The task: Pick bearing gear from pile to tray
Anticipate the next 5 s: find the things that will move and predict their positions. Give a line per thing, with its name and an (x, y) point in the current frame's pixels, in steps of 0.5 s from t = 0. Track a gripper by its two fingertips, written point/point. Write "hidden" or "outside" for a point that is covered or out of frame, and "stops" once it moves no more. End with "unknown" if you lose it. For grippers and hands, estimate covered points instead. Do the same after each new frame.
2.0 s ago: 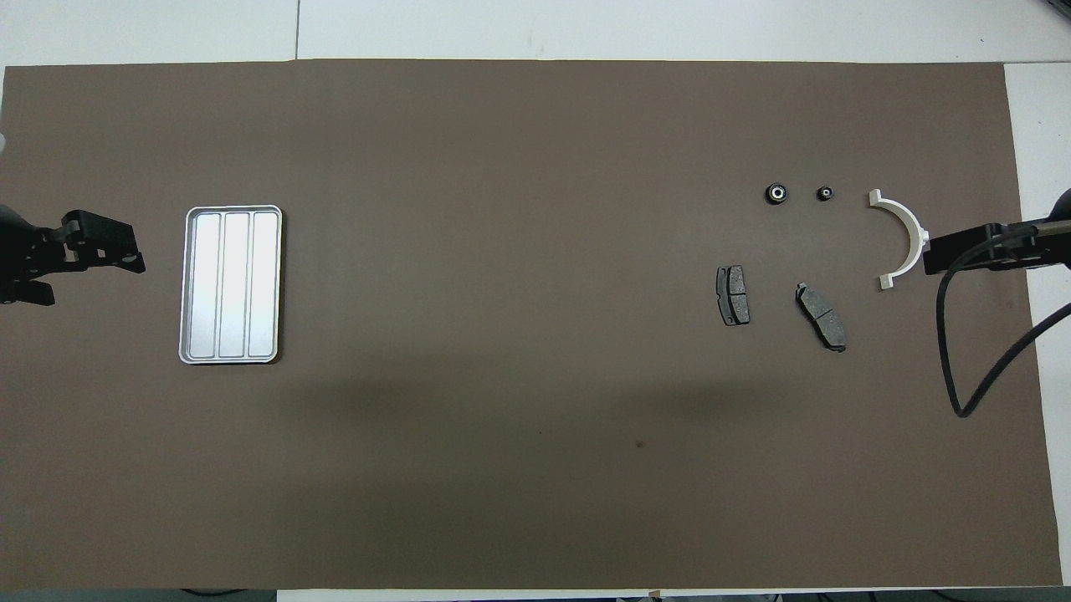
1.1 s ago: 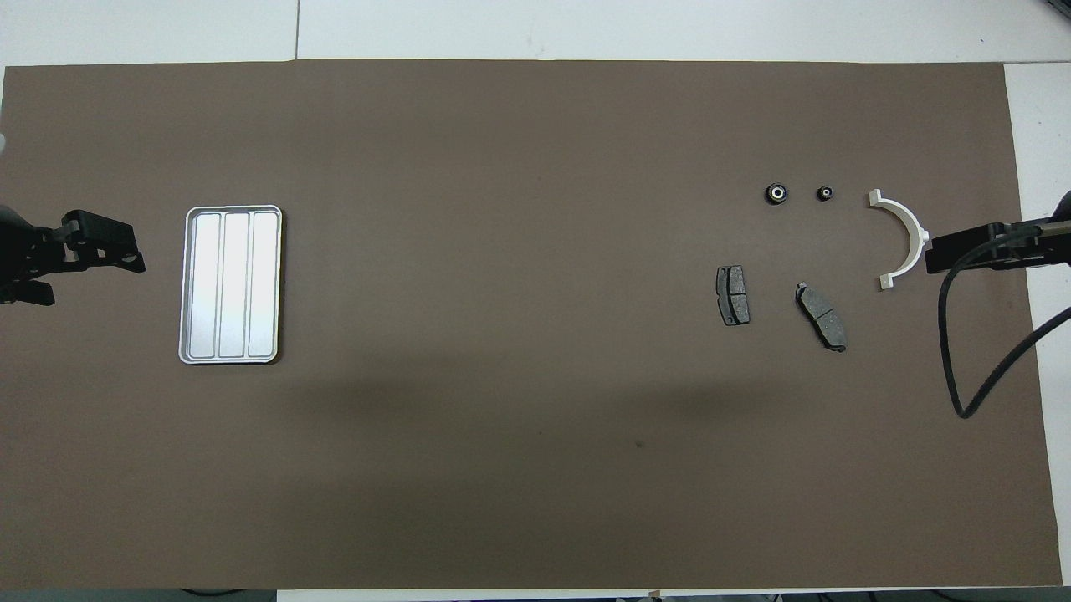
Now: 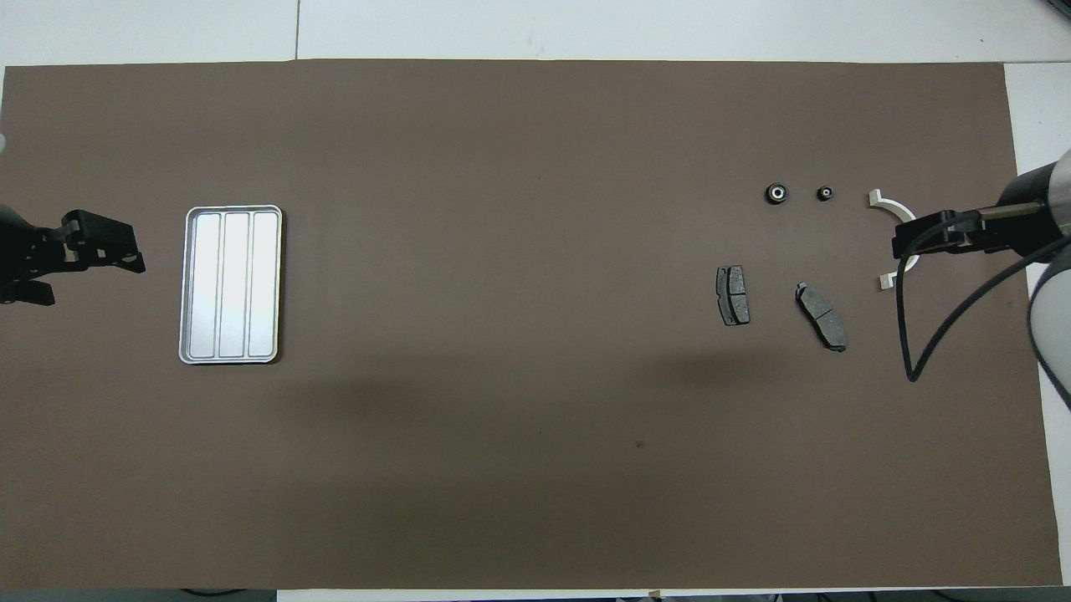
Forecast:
robot's right gripper: (983, 242)/(898, 247) (912, 229)/(845, 233) (851, 219)/(791, 217) (827, 217)/(772, 214) (814, 212)/(761, 209) (815, 199)/(762, 195) (801, 204)/(749, 201) (799, 201)/(752, 198) (800, 196)/(755, 193) (790, 193)/(763, 191) (790, 192)/(769, 190)

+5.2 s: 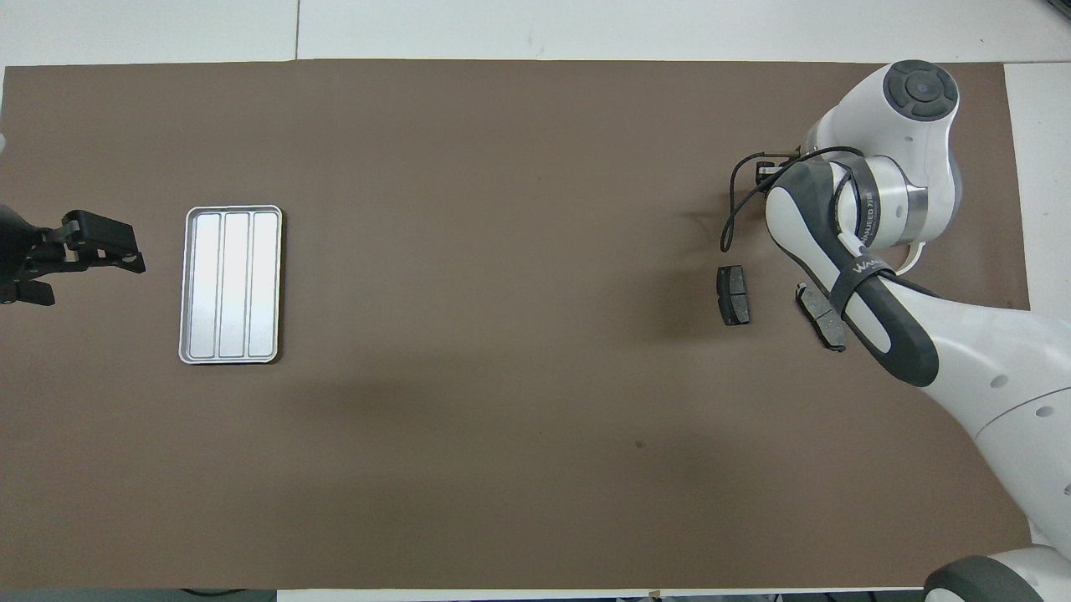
robot's right gripper: (792, 195)/(770, 193) (783, 188)/(760, 185) (669, 228)/(646, 219) (577, 273)/(554, 258) (485, 324)/(465, 305) (466, 344)/(449, 327) (482, 338)/(466, 322) (491, 339)/(475, 324) (506, 336)/(481, 311) (534, 310)/(488, 267) (641, 252)/(577, 222)

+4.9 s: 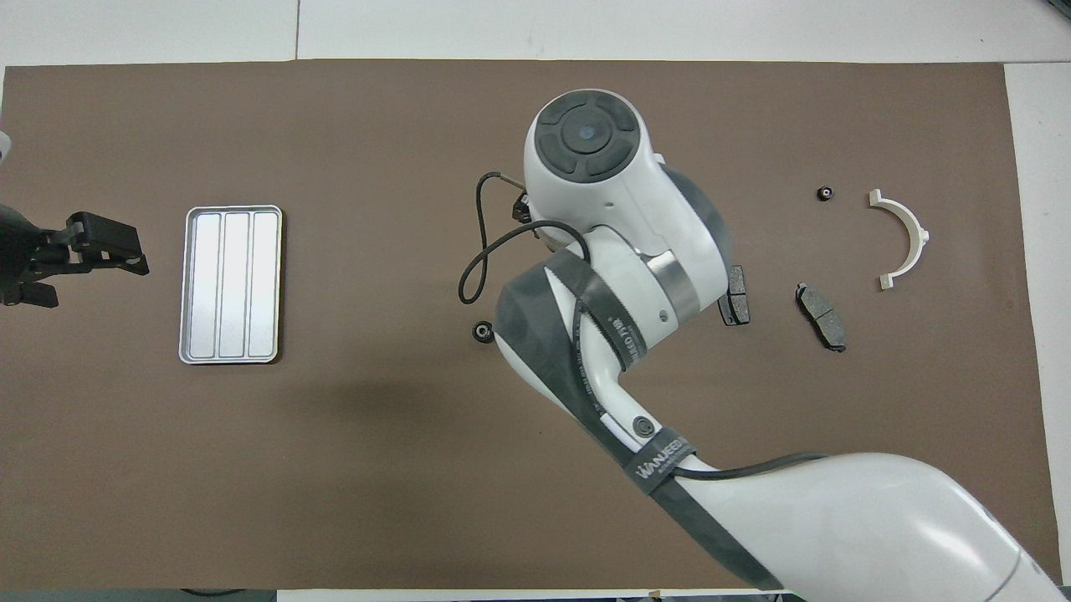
larger black bearing gear: (482, 331) (482, 331) (482, 331) (482, 331) (482, 331) (482, 331) (482, 331) (482, 331) hidden (449, 321) (291, 312)
robot's left gripper: (135, 264)/(49, 295) (220, 246)/(145, 285) (383, 238)/(324, 274) (482, 274)/(432, 305) (488, 287)/(439, 318) (500, 295)/(452, 326) (503, 300)/(457, 332) (502, 307)/(463, 334) (490, 318)/(473, 330) (456, 307)/(438, 319) (300, 298)/(278, 308)
robot's right gripper: (604, 268)/(545, 232) (728, 214)/(657, 200) (843, 173)/(776, 177) (868, 174)/(806, 183) (855, 179)/(800, 186) (849, 188)/(797, 190) (847, 194)/(795, 196) (849, 191)/(802, 194) (845, 190)/(806, 192) (836, 189)/(812, 190) (834, 188)/(819, 189)

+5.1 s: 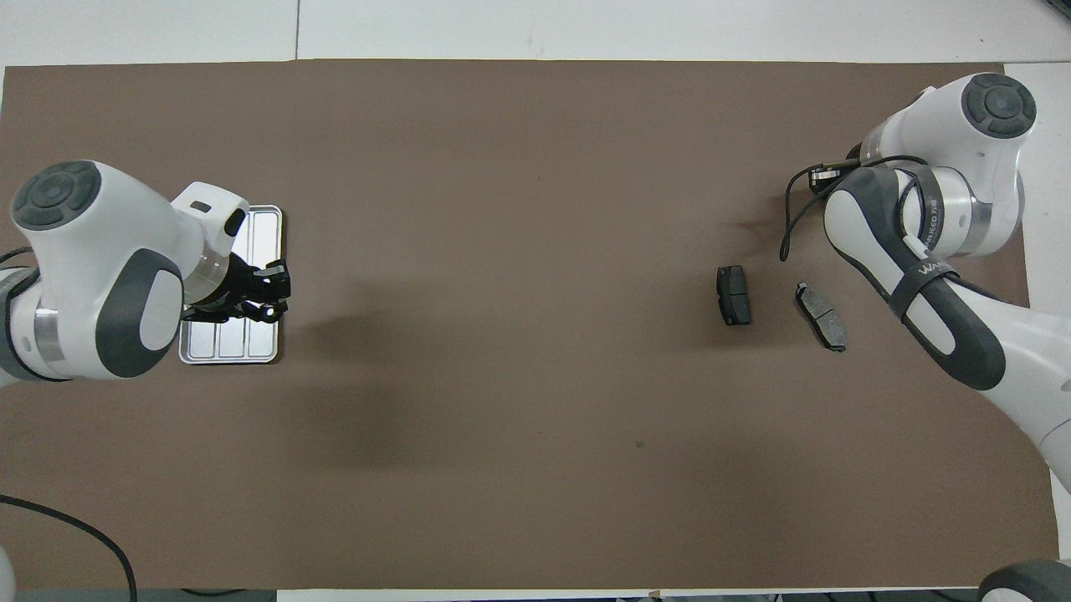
larger black bearing gear: (268, 311) (220, 318) (226, 327) stops
robot's left gripper: (280, 301)/(258, 311) (227, 310)/(205, 316) (233, 317)/(212, 323) (240, 323)/(219, 329) (249, 310)/(194, 325) (233, 293)/(174, 309) (211, 281)/(148, 299) (211, 277)/(146, 294) (227, 274)/(163, 294) (234, 272)/(170, 294) (241, 267)/(178, 291)
robot's right gripper: (835, 188)/(821, 189) (841, 194)/(826, 195) (808, 194)/(791, 192) (690, 230)/(672, 225) (571, 285)/(554, 276) (496, 323)/(480, 313) (471, 342)/(458, 333) (485, 323)/(472, 314) (495, 320)/(483, 312) (498, 321)/(482, 310) (530, 306)/(480, 275)

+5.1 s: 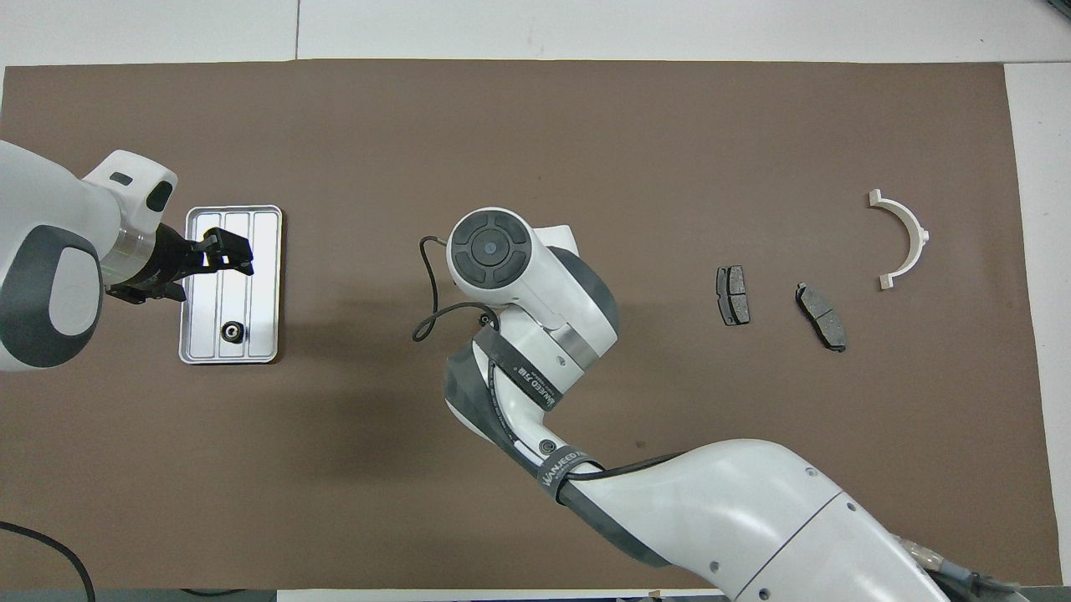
robot's left gripper: (244, 266)/(182, 290) (327, 258)/(267, 288) (471, 278)/(418, 308) (506, 287)/(458, 315) (499, 299)/(465, 319) (492, 304)/(474, 315) (483, 306)/(470, 314) (324, 262)/(310, 269) (230, 261)/(215, 266) (238, 260)/(224, 265) (239, 260)/(225, 265)
robot's right gripper: (536, 297)/(484, 267) (621, 227)/(556, 207) (780, 167)/(705, 174) (904, 157)/(819, 173) (981, 172)/(887, 183) (1003, 170)/(907, 180) (1010, 187)/(908, 199) (1006, 225)/(910, 232) (1007, 239)/(911, 245) (1014, 272)/(918, 277) (1012, 276)/(916, 281)

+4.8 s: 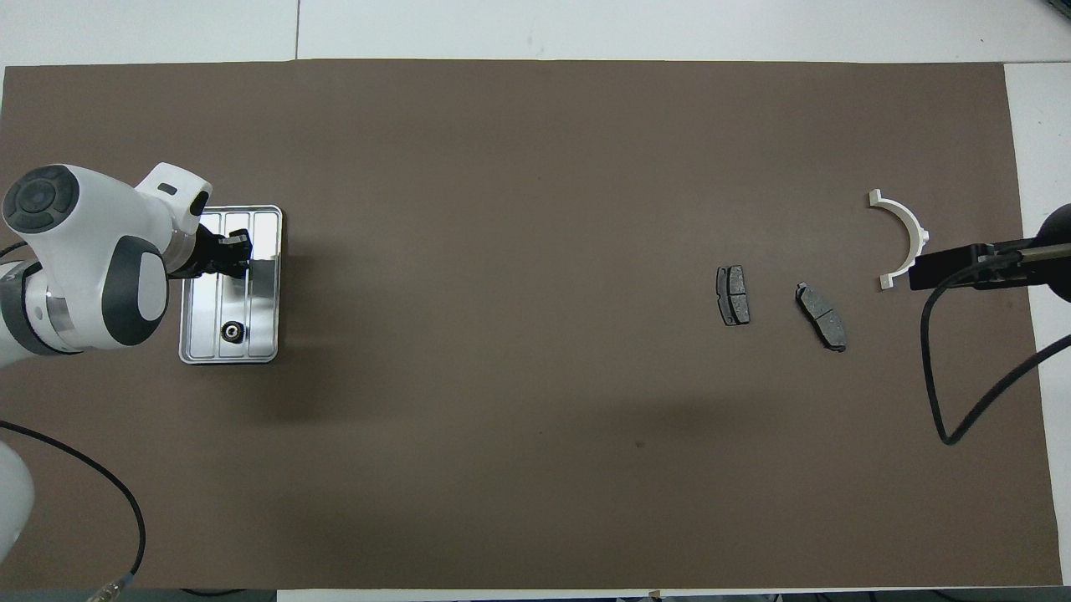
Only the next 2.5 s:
robot's left gripper: (239, 260)/(225, 265) (241, 254)/(216, 263) (177, 248)/(107, 274) (121, 271)/(38, 300) (99, 275)/(15, 297) (90, 263)/(3, 283)

